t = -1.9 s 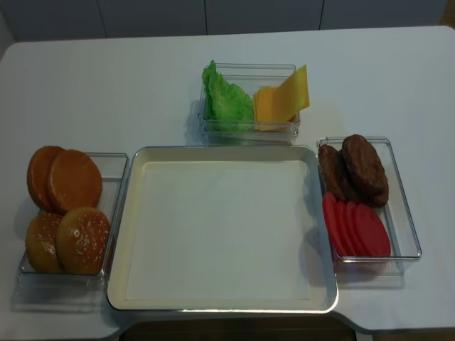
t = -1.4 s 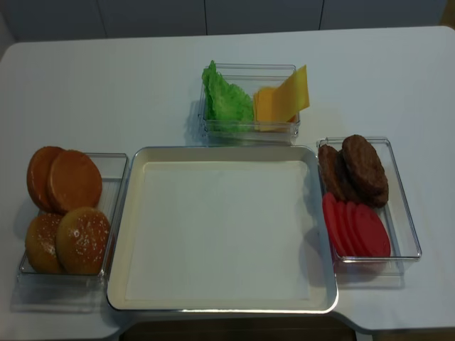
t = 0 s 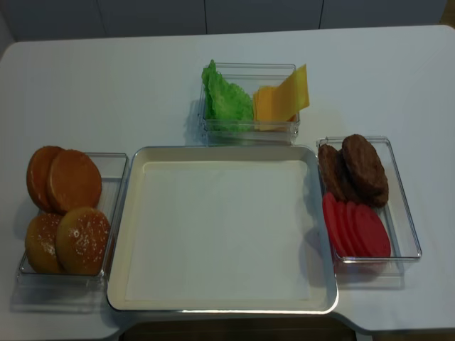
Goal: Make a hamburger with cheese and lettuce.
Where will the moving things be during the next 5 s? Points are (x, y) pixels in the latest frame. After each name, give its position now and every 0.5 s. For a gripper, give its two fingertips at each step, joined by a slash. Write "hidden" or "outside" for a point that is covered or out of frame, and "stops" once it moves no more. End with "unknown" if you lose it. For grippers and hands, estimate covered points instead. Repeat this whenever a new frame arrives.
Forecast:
black robot gripper: outside (15, 201)/(5, 210) (19, 186)/(4, 189) (24, 166)/(3, 163) (30, 161)/(3, 160) (36, 167)/(7, 171) (41, 172)/(13, 176) (46, 172)/(19, 177) (46, 173)/(20, 178) (42, 174)/(15, 179) (46, 172)/(20, 177)

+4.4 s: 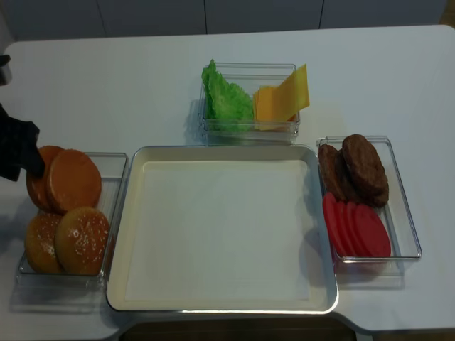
bottom bun half: (50, 179) (50, 179) (50, 179) (50, 179) (50, 179) (50, 179) (50, 179) (50, 178) (47, 176) (38, 161) (35, 154)
black robot gripper: (41, 175)/(15, 180) (45, 172)/(20, 177) (44, 172)/(24, 176) (44, 171)/(28, 176) (45, 172)/(29, 177) (45, 175)/(29, 179) (45, 176)/(30, 179) (45, 175)/(31, 178) (43, 172)/(29, 174) (32, 156)/(19, 158) (28, 149)/(16, 152)

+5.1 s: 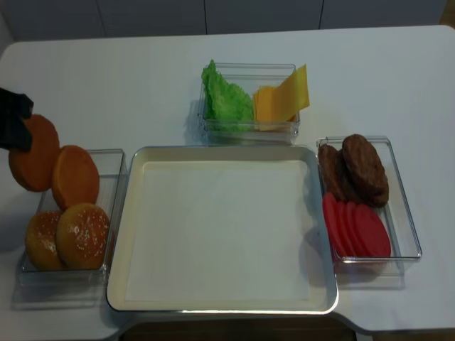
bottom bun half: (34, 153) (25, 123) (67, 109) (135, 131) (186, 161) (209, 172) (213, 181) (216, 191) (220, 196) (224, 202) (225, 205)
black robot gripper: (28, 148)/(16, 151) (16, 122)/(5, 125) (58, 108)/(47, 109) (129, 133)/(120, 131) (187, 178)/(181, 169) (216, 208)/(211, 190) (220, 217)/(215, 198) (222, 226)/(218, 207) (225, 231)/(221, 212) (228, 236)/(223, 217) (229, 239)/(225, 221)

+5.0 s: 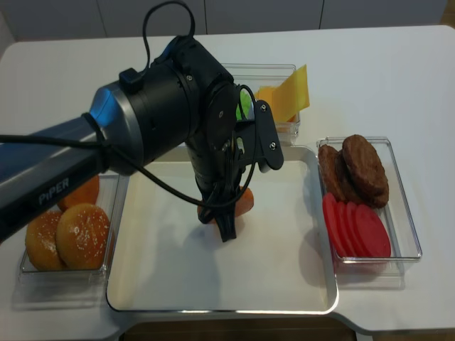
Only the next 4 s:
bottom bun half: (225, 205) (225, 213) (225, 219) stops
black robot gripper: (229, 239)/(225, 221) (231, 245)/(221, 223) (232, 247)/(216, 224) (230, 235)/(208, 223) (227, 187)/(208, 195) (190, 145)/(166, 148) (134, 191)/(103, 198) outside outside

